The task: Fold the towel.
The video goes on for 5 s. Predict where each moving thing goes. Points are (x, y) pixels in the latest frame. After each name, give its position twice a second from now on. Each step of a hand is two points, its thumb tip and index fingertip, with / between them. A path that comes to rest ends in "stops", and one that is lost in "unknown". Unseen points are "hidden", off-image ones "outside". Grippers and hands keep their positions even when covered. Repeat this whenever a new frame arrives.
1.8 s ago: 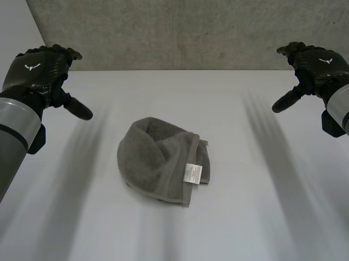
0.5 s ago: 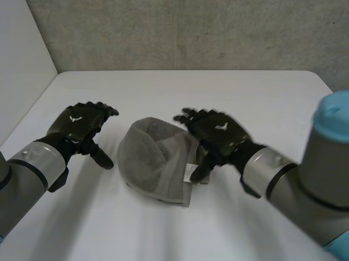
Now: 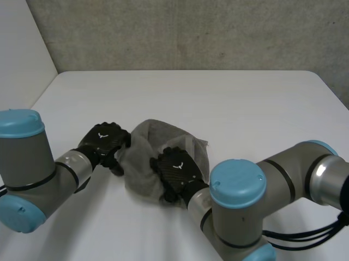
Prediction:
grey towel: (163, 162) (173, 68) (176, 170) (174, 169) (174, 169) (176, 166) (177, 167) (178, 167) (179, 168) (173, 147) (175, 141)
left robot hand: (121, 173)/(129, 145) outside (168, 162)/(177, 104) (133, 180)/(139, 118) (136, 223)/(140, 171) (142, 196)/(141, 162) (133, 187)/(134, 157) (125, 179)/(127, 151) (116, 170)/(119, 146) (113, 126)/(116, 105) (115, 138)/(123, 108)
right robot hand: (170, 198)/(153, 165) outside (222, 129)/(208, 91) (229, 156)/(207, 96) (191, 177)/(167, 133) (197, 130)/(187, 109) (207, 139)/(195, 119) (217, 148)/(203, 129) (227, 157)/(211, 139) (225, 112)/(211, 92) (218, 130)/(202, 108)

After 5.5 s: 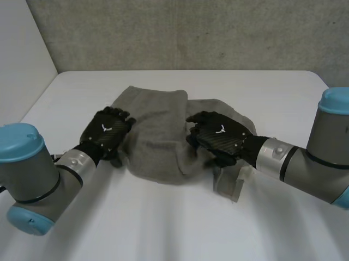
grey towel: (179, 139) (179, 139) (179, 139) (179, 139) (175, 131) (182, 132) (184, 145) (207, 41) (185, 103) (177, 123) (184, 133)
left robot hand: (118, 165)/(134, 122) (110, 166)/(127, 119) (103, 168)/(113, 127) (102, 164)/(108, 127) (102, 147)/(103, 110) (93, 133)/(99, 106) (100, 145)/(108, 125) (86, 33)/(93, 26) (102, 106)/(111, 86) (103, 141)/(114, 117) (104, 172)/(116, 148)
right robot hand: (210, 163)/(189, 140) (230, 162)/(210, 109) (218, 180)/(214, 126) (208, 189)/(211, 140) (216, 161)/(213, 127) (262, 136)/(246, 115) (271, 137)/(251, 120) (280, 32)/(270, 24) (245, 122)/(229, 106) (252, 132)/(233, 110) (275, 130)/(260, 109)

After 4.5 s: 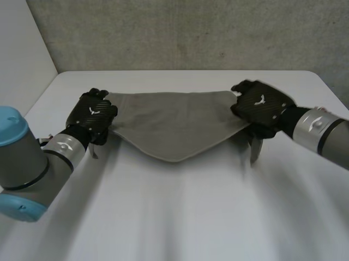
grey towel: (177, 123) (184, 133) (186, 136) (188, 138) (190, 137) (188, 134) (192, 106) (202, 63) (181, 122) (173, 98) (190, 68)
left robot hand: (103, 141)/(114, 117) (104, 172)/(116, 148) (103, 173)/(114, 147) (99, 165)/(110, 138) (92, 160)/(102, 131) (87, 144)/(97, 118) (85, 103)/(93, 80) (83, 52)/(88, 28) (84, 125)/(94, 102) (28, 52)/(35, 26) outside
right robot hand: (252, 132)/(233, 110) (275, 130)/(260, 109) (274, 137)/(261, 118) (276, 152)/(262, 130) (292, 167)/(282, 144) (300, 137)/(284, 116) (295, 88)/(275, 65) (288, 46)/(271, 19) (273, 144)/(252, 125) (334, 49)/(326, 26) outside

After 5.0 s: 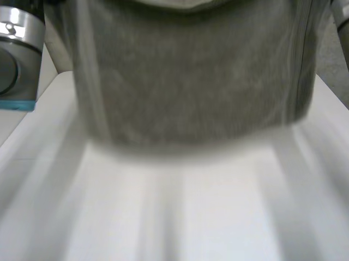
grey towel: (190, 68) (183, 73) (181, 129) (194, 137) (195, 146) (196, 147) (195, 140) (195, 142) (195, 143) (195, 143) (200, 144)
left robot hand: outside (77, 72)/(82, 50) (83, 136)/(93, 117) (70, 163)/(86, 140) (88, 145)/(102, 125) (100, 128)/(112, 108) (105, 120)/(115, 98) (110, 124)/(119, 90) (104, 139)/(117, 97) (99, 160)/(112, 127) (101, 164)/(113, 139)
right robot hand: outside (292, 55)/(280, 32) (277, 148)/(261, 132) (329, 155)/(312, 139) (306, 141)/(290, 127) (289, 128)/(276, 114) (285, 121)/(275, 105) (285, 125)/(271, 92) (288, 144)/(271, 100) (294, 164)/(279, 138) (305, 164)/(293, 146)

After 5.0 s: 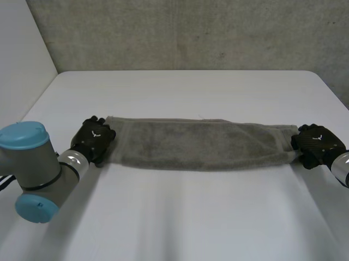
grey towel: (200, 144) (206, 145) (240, 148) (213, 149) (198, 150) (196, 150) (198, 151) (218, 154) (224, 161) (215, 164) (213, 165)
left robot hand: (101, 164)/(113, 139) (101, 168)/(115, 145) (87, 163)/(101, 119) (99, 138)/(106, 91) (108, 129)/(114, 81) (139, 139)/(146, 92) (156, 154)/(162, 108) (152, 163)/(158, 117) (154, 159)/(160, 108) (157, 151)/(162, 99) (172, 157)/(178, 107)
right robot hand: (305, 164)/(293, 146) (316, 162)/(307, 142) outside (172, 141)/(151, 121) (168, 145)/(139, 113) (205, 161)/(182, 117) (243, 172)/(231, 137) (273, 168)/(267, 145) (243, 165)/(229, 142) (214, 171)/(184, 135) (224, 173)/(197, 127)

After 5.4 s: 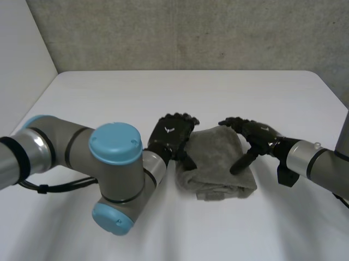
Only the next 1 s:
left robot hand: (193, 168)/(198, 122) (190, 182)/(192, 139) (183, 148)/(190, 94)
right robot hand: (233, 171)/(220, 123) (233, 176)/(219, 133) (250, 143)/(233, 91)

